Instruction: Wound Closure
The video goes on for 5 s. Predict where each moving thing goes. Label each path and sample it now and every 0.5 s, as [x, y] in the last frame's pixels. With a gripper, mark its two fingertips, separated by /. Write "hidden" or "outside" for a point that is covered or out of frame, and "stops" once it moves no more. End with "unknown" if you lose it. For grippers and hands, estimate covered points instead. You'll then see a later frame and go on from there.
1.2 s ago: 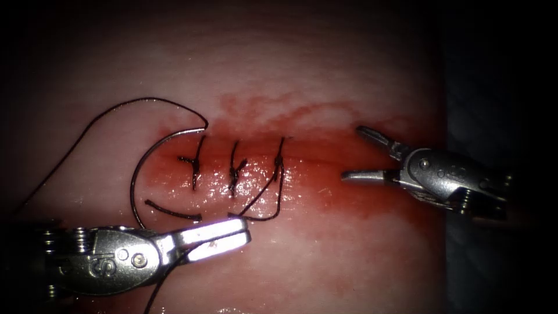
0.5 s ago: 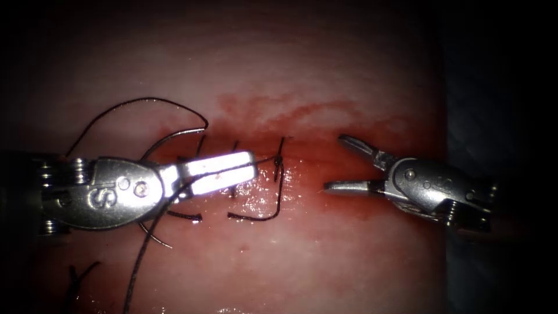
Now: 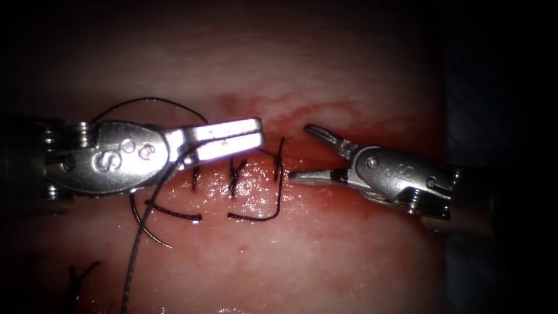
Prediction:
black suture thread piece: [153, 199] [153, 196] [150, 191] [143, 184] [136, 177] [134, 175] [103, 168] [72, 154] [92, 143] [101, 149] [103, 163]
left gripper: [260, 125]/[262, 140] [260, 119]/[262, 134] [258, 114]/[260, 129] [254, 108]/[255, 123] [249, 102]/[251, 117] [248, 98]/[250, 113] [223, 80]/[225, 95] [198, 37]/[201, 51] [202, 6]/[205, 16] [189, 19]/[191, 27] [169, 50]/[171, 60]
right gripper: [305, 127]/[289, 176] [269, 130]/[254, 178] [243, 130]/[229, 176] [233, 126]/[218, 171] [223, 121]/[208, 165] [217, 128]/[213, 151] [237, 122]/[228, 170] [300, 128]/[289, 177] [363, 136]/[351, 185] [382, 140]/[370, 188] [387, 141]/[376, 189]

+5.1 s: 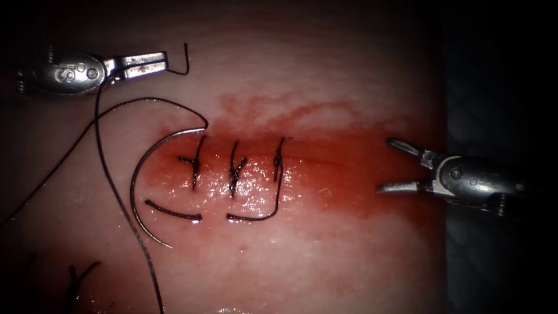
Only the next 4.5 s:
black suture thread piece: [104, 166] [262, 189] [381, 208] [425, 215] [423, 210] stops
left gripper: [165, 56]/[167, 66] [323, 79]/[325, 89] [423, 158]/[423, 167] [428, 218]/[425, 246] [373, 210]/[369, 287] [304, 157]/[300, 242] [259, 144]/[254, 223] [232, 164]/[225, 238] [233, 178]/[227, 247] [237, 185]/[233, 251]
right gripper: [388, 141]/[377, 189] [478, 112]/[465, 159] outside outside outside [500, 91]/[492, 133] [473, 100]/[468, 147] [428, 116]/[428, 169] [420, 120]/[421, 174] [420, 120]/[421, 174]

